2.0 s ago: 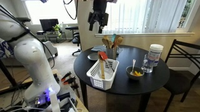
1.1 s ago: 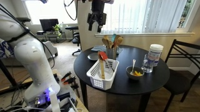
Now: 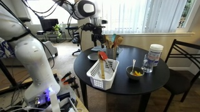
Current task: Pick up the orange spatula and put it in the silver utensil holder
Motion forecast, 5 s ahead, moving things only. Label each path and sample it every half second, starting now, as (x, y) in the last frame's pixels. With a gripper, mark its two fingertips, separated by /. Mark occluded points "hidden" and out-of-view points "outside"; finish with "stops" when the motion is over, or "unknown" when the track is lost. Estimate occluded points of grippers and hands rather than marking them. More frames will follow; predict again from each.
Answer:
orange spatula with clear handle: (107, 62) (107, 62) (107, 62) (107, 62) (107, 62) (107, 62) (107, 62) (106, 62) (106, 62) (106, 62) (104, 66)
gripper: (103, 48)/(96, 47) (102, 51)/(95, 49) (102, 51)/(96, 49) (102, 51)/(98, 50) (106, 51)/(101, 51) (108, 52)/(103, 51) (108, 53)/(103, 52) (107, 53)/(102, 53) (106, 54)/(102, 54) (105, 55)/(103, 55) (104, 55)/(104, 55)

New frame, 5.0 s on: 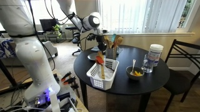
orange spatula with clear handle: (104, 66) (104, 66) (104, 66) (104, 66) (104, 65) (104, 65) (105, 63) (107, 59) (109, 55) (110, 49) (110, 40)
gripper: (104, 55)/(104, 55) (103, 54)/(101, 54) (99, 51)/(95, 52) (99, 51)/(93, 53) (101, 54)/(95, 55) (102, 57)/(97, 58) (102, 57)/(101, 57) (104, 55)/(103, 55) (106, 49)/(105, 49) (107, 39)/(107, 39) (106, 30)/(106, 30)

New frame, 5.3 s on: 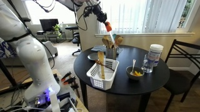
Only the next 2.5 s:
orange spatula with clear handle: (111, 34) (112, 31) (111, 34) (112, 39) (113, 44) (116, 47)
gripper: (107, 25)/(107, 25) (108, 24)/(107, 24) (107, 28)/(107, 28) (108, 33)/(108, 33) (109, 34)/(108, 33) (108, 37)/(106, 33)

